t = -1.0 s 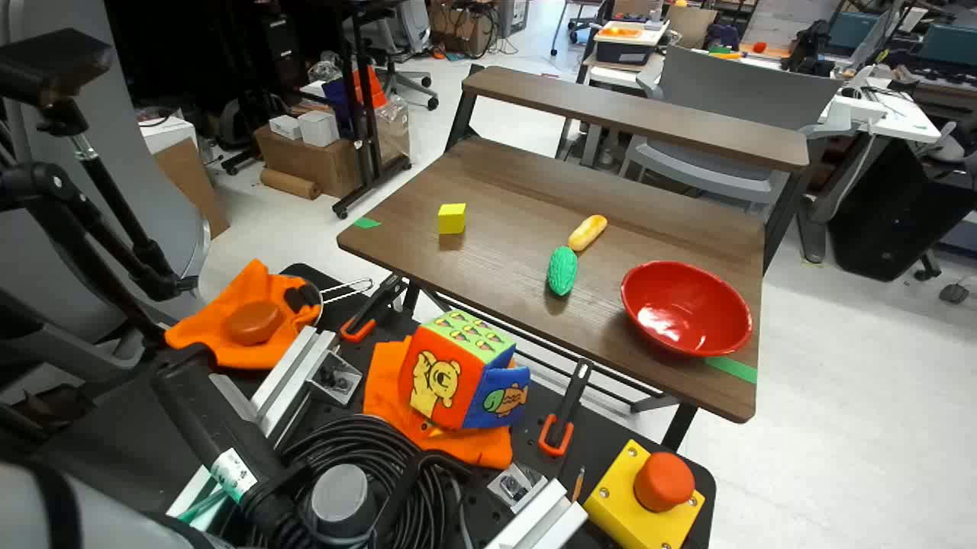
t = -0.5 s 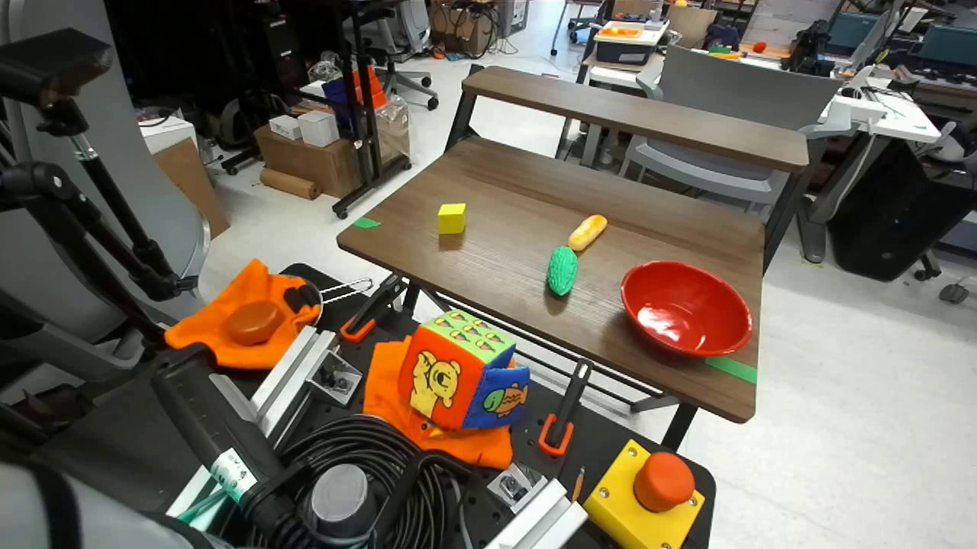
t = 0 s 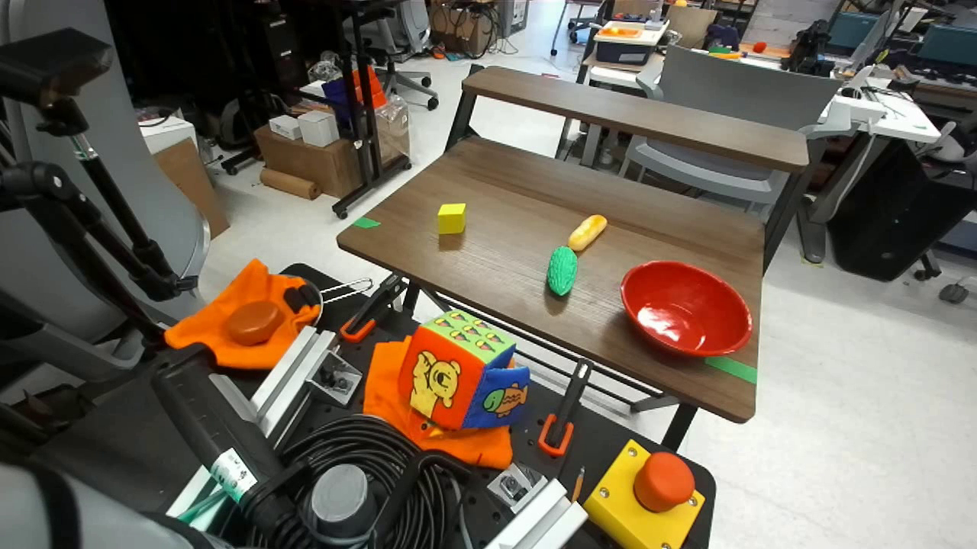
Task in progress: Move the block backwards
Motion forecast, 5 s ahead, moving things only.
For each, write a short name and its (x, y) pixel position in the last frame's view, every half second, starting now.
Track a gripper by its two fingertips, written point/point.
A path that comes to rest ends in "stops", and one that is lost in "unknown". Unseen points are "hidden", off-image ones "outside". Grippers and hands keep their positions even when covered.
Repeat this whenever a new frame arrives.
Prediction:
yellow block: (452, 218) (452, 218) (452, 218) (452, 218) (452, 218) (454, 208) (460, 179) (465, 150) (474, 137) (485, 146) (482, 149)
robot gripper: outside (417, 59)/(369, 40) (423, 142)/(386, 117) (434, 170)/(405, 148) (445, 199)/(423, 179) (454, 210)/(438, 192) (459, 184)/(448, 168) (464, 159)/(458, 144) (472, 147)/(470, 133) (478, 155)/(479, 140) (463, 158)/(471, 139)

